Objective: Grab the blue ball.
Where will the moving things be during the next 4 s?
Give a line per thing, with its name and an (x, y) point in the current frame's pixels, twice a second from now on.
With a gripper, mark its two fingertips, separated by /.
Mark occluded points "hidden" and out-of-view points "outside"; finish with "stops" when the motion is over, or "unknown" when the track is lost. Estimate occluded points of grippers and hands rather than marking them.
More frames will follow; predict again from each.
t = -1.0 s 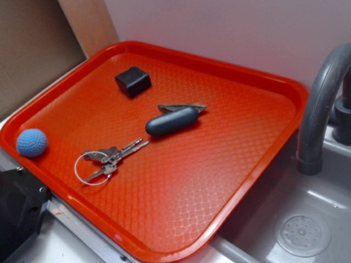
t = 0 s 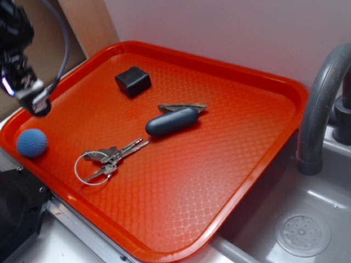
blue ball: (32, 143) (31, 144) (33, 146) (44, 149) (51, 151) (46, 151) (42, 151) (47, 156) (52, 159)
black robot gripper: (43, 113)/(13, 94) (41, 144)/(17, 123) (42, 163)/(23, 141) (47, 119)/(28, 106) (53, 38)/(32, 28) (47, 88)/(23, 70) (43, 125)/(16, 104) (52, 152)/(25, 134) (65, 167)/(37, 148)

